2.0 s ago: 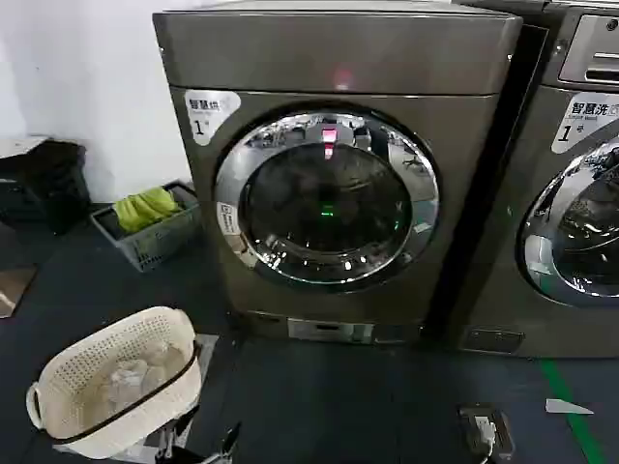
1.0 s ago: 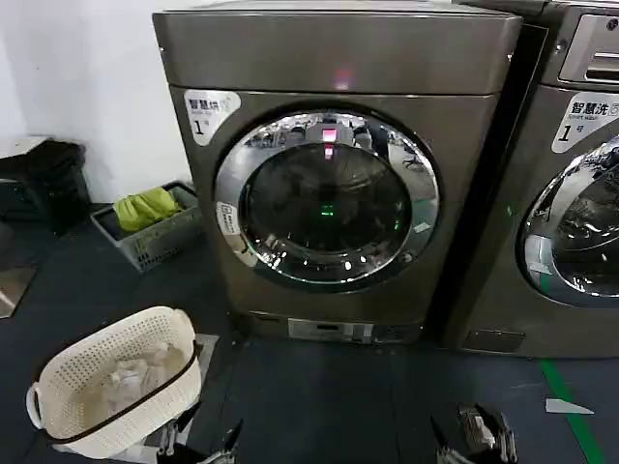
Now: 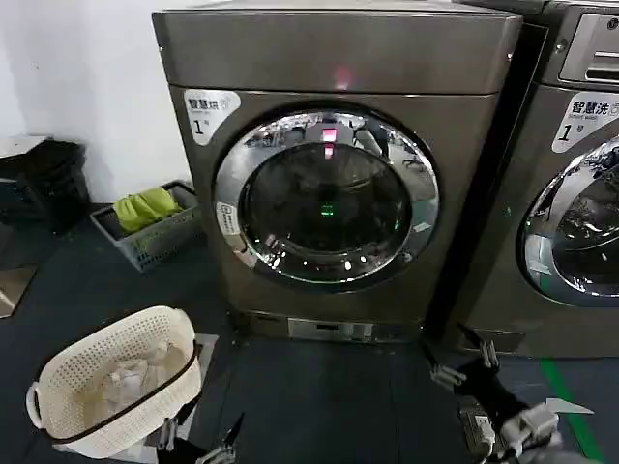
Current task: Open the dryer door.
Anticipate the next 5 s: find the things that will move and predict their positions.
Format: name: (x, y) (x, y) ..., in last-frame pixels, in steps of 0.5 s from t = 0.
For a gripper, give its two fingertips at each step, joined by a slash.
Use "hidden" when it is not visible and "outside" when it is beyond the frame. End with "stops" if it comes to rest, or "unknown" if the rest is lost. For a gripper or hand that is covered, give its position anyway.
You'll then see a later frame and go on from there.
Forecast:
right gripper: (419, 340)/(457, 323) (394, 319)/(427, 296) (368, 297)/(397, 270) (343, 276)/(369, 246) (316, 262)/(347, 235) (290, 256)/(321, 227) (268, 252)/(298, 221) (248, 247)/(278, 215) (235, 243)/(266, 212) (225, 240)/(256, 209) (214, 237)/(245, 206)

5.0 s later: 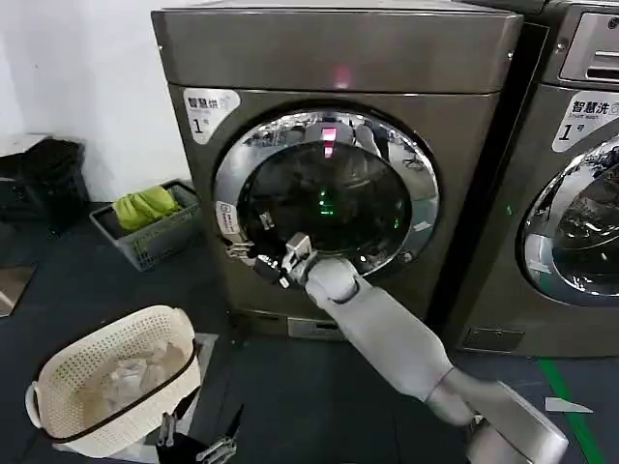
round chrome-rimmed glass dryer door: (327, 200) (326, 201) (322, 202) (318, 205) (313, 209) (312, 215) (316, 222) (318, 229) (322, 239) (328, 250) (333, 259)
left gripper: (200, 387)/(244, 403) (200, 387)/(244, 404) (196, 384)/(239, 401) (178, 374)/(221, 389) (144, 356)/(187, 368) (130, 341)/(175, 351) (132, 335)/(176, 345) (132, 320)/(174, 332) (135, 302)/(174, 312) (154, 282)/(189, 296) (193, 268)/(227, 286)
right gripper: (214, 237)/(245, 206) (207, 238)/(238, 207) (203, 247)/(233, 213) (200, 260)/(229, 222) (196, 272)/(224, 232) (197, 286)/(223, 245) (212, 303)/(229, 256) (228, 322)/(236, 268) (243, 343)/(247, 281) (263, 363)/(264, 296) (304, 373)/(303, 305)

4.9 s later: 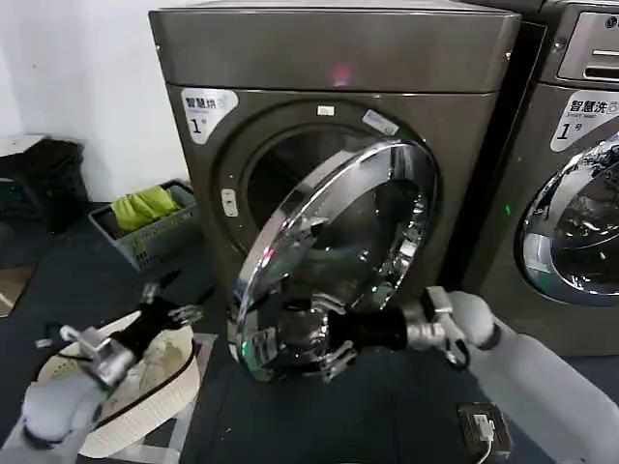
round chrome-rimmed glass dryer door: (333, 258) (334, 261) (335, 263) (346, 273) (371, 290) (488, 311) (530, 293) (545, 272) (547, 255) stops
left gripper: (181, 270)/(216, 286) (228, 263)/(256, 286) (265, 259)/(290, 288) (302, 254)/(329, 282) (346, 250)/(372, 278) (397, 262)/(422, 290) (434, 254)/(462, 288) (456, 255)/(489, 292) (462, 270)/(492, 303) (379, 280)/(412, 305) (256, 295)/(280, 320)
right gripper: (288, 374)/(284, 304) (347, 371)/(353, 307) (431, 370)/(456, 317) (551, 430)/(564, 388) outside outside outside outside outside outside outside

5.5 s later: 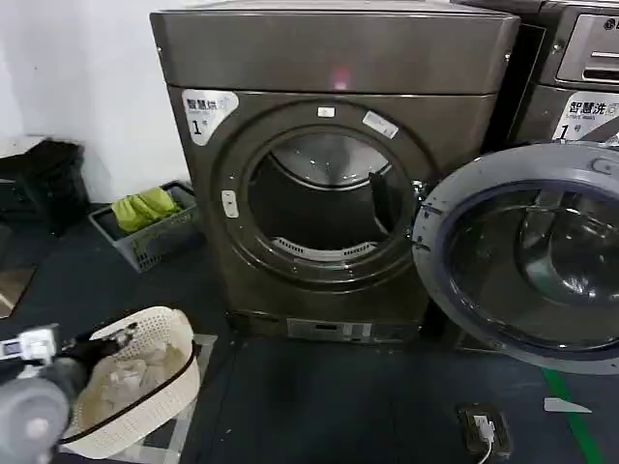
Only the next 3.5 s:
left gripper: (133, 310)/(147, 334) (121, 327)/(123, 353) (109, 344)/(98, 371) (97, 362)/(73, 389) (102, 364)/(71, 394) (106, 371)/(66, 402) (109, 375)/(70, 405) (110, 378)/(73, 407)

